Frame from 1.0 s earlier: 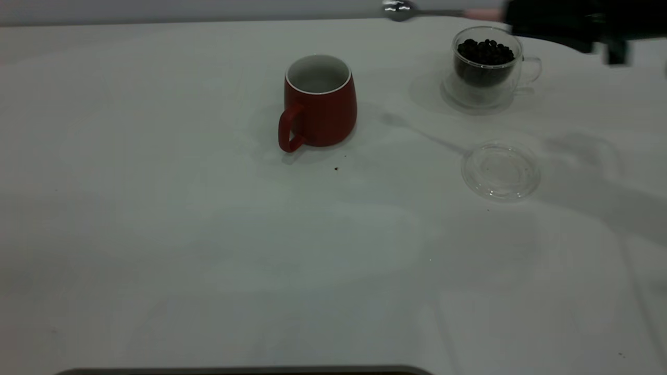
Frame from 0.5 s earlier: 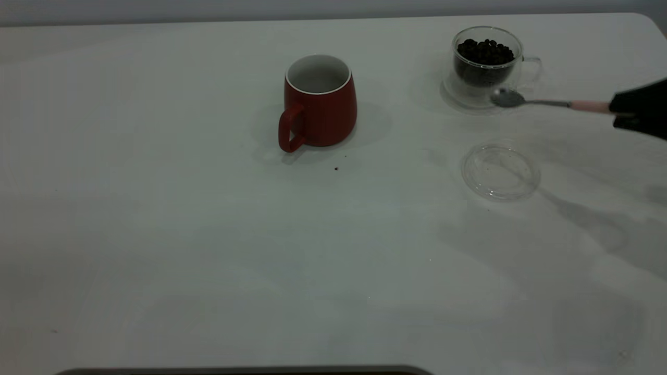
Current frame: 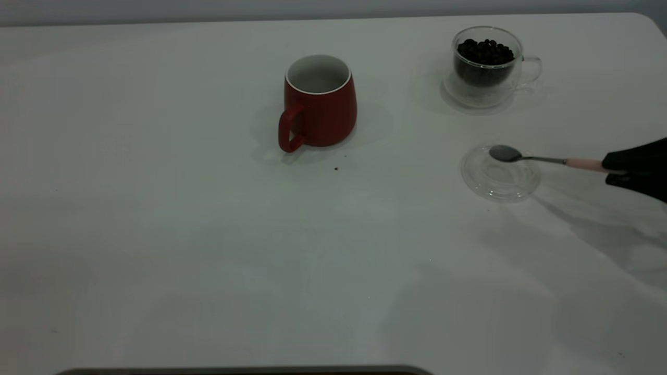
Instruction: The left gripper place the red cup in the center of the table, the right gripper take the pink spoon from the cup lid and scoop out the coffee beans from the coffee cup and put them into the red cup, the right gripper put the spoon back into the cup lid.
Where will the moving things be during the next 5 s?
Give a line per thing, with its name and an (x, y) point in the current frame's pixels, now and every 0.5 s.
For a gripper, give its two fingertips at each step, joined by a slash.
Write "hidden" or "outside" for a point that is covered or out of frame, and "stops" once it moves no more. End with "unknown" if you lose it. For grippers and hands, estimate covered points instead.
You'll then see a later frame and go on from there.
pink-handled spoon: (554, 160) (546, 163) (537, 165) (529, 168) (528, 168) (530, 166) (525, 164) (524, 168) stops
clear cup lid: (500, 172) (498, 170) (495, 168) (493, 167) (493, 167) (492, 166) stops
robot's right gripper: (606, 167)/(608, 176) (589, 176)/(590, 184) (577, 194)/(577, 201) (576, 183)/(577, 191) (576, 183)/(577, 190) (576, 182)/(577, 190) (569, 178)/(570, 185) (568, 174)/(570, 189) (567, 173)/(572, 200) (623, 156)/(633, 193) outside

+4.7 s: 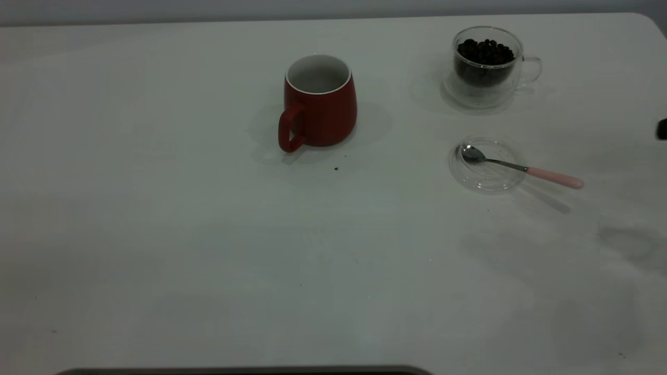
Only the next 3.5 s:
robot's right gripper: (656, 134)/outside outside outside outside outside outside outside outside

